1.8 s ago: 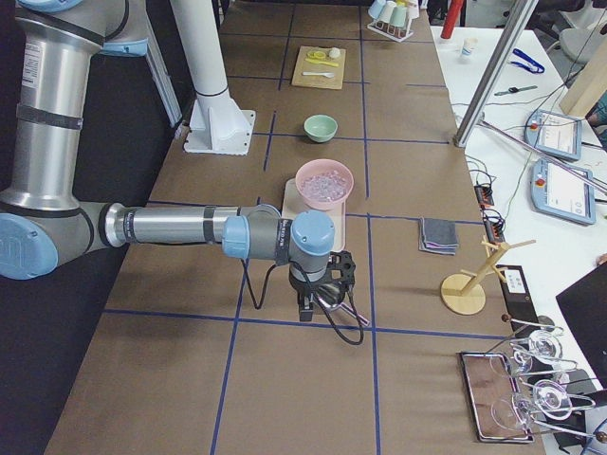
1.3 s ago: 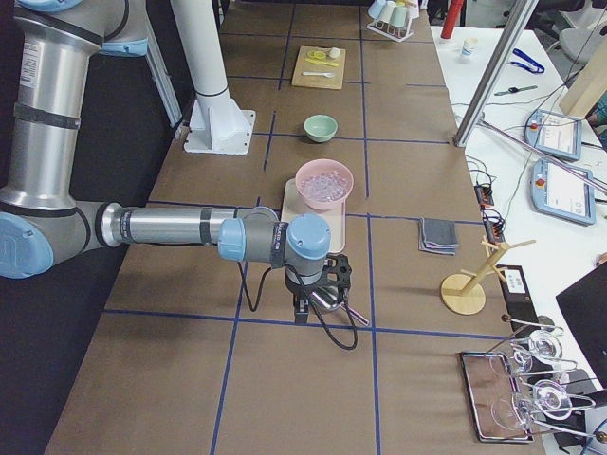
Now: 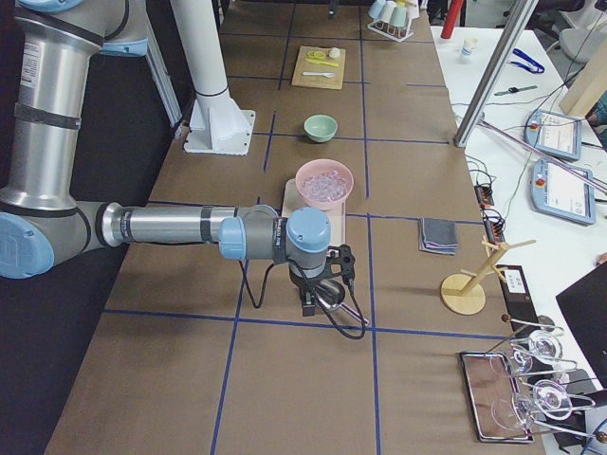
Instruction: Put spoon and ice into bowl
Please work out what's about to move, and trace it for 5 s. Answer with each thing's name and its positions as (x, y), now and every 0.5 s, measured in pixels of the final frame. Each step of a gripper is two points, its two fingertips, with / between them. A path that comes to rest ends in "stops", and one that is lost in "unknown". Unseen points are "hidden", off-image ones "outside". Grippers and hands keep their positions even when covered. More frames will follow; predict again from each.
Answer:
white spoon: (319, 74) (319, 74) (319, 74) (319, 74) (319, 74) (319, 74) (320, 85) (321, 101) (317, 114) (314, 120) (313, 124)
robot's left gripper: (330, 17)/(327, 21) (327, 44)/(324, 52) (320, 62)/(317, 72) (315, 70)/(313, 79) (315, 74)/(313, 80) (314, 76)/(314, 78) (318, 78)/(317, 80) (317, 100)/(317, 102) (312, 117)/(312, 119) (309, 118)/(308, 121) (316, 100)/(314, 108)
robot's right gripper: (303, 276)/(307, 308) (303, 276)/(306, 309) (302, 277)/(305, 310) (302, 277)/(305, 309) (301, 276)/(305, 308) (301, 276)/(305, 308) (301, 276)/(305, 308) (301, 276)/(305, 308) (301, 274)/(305, 305) (301, 267)/(305, 299) (321, 232)/(320, 262)

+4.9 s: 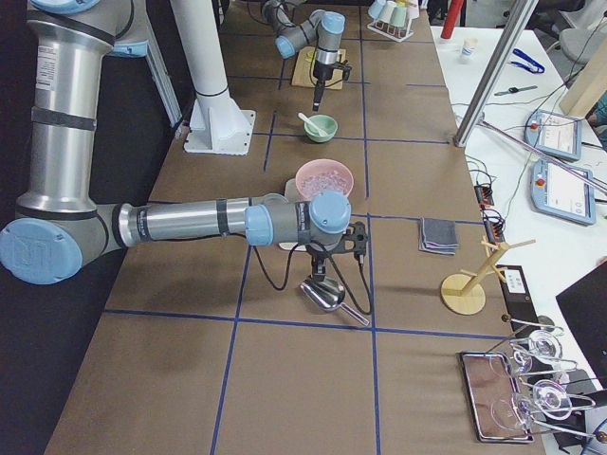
clear ice cube: (323, 187) (323, 187) (323, 187) (323, 187) (323, 186) (323, 181) (323, 173) (323, 140) (322, 131) stops
robot's left gripper: (314, 105)/(312, 112) (318, 82)/(317, 88) (316, 72)/(314, 78) (316, 72)/(314, 78) (316, 72)/(314, 79) (316, 72)/(314, 79) (317, 71)/(315, 77) (319, 65)/(317, 71) (318, 65)/(317, 72) (319, 65)/(317, 71) (320, 59)/(318, 66)
robot's right gripper: (316, 241)/(316, 272) (333, 184)/(330, 209) (332, 167)/(327, 188) (330, 168)/(326, 188) (328, 173)/(324, 190) (326, 179)/(324, 188) (325, 170)/(324, 175) (327, 134)/(326, 139) (327, 121)/(326, 125) (326, 117)/(324, 124) (328, 110)/(321, 129)

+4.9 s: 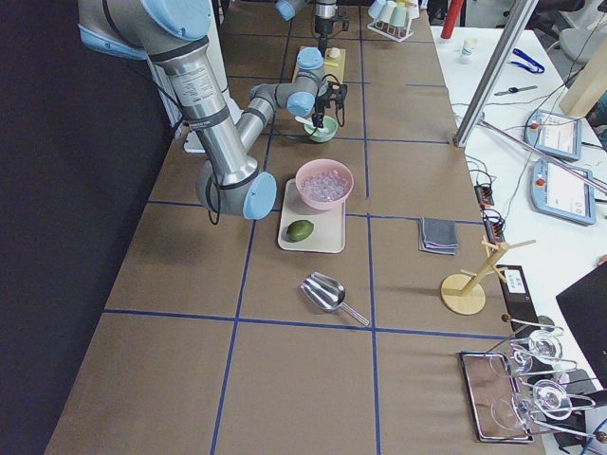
robot's left gripper: (320, 61)/(318, 68) (322, 48)/(319, 56) (330, 28)/(324, 36) (339, 7)/(333, 15) outside/(336, 4) outside/(335, 6) outside/(335, 6) outside/(333, 6) stops
robot's right gripper: (327, 110)/(321, 127) (328, 143)/(322, 164) (319, 203)/(319, 229) (314, 268)/(320, 299) (306, 289)/(313, 321) (307, 287)/(313, 321) (310, 287)/(315, 321) (307, 292)/(311, 326) stops

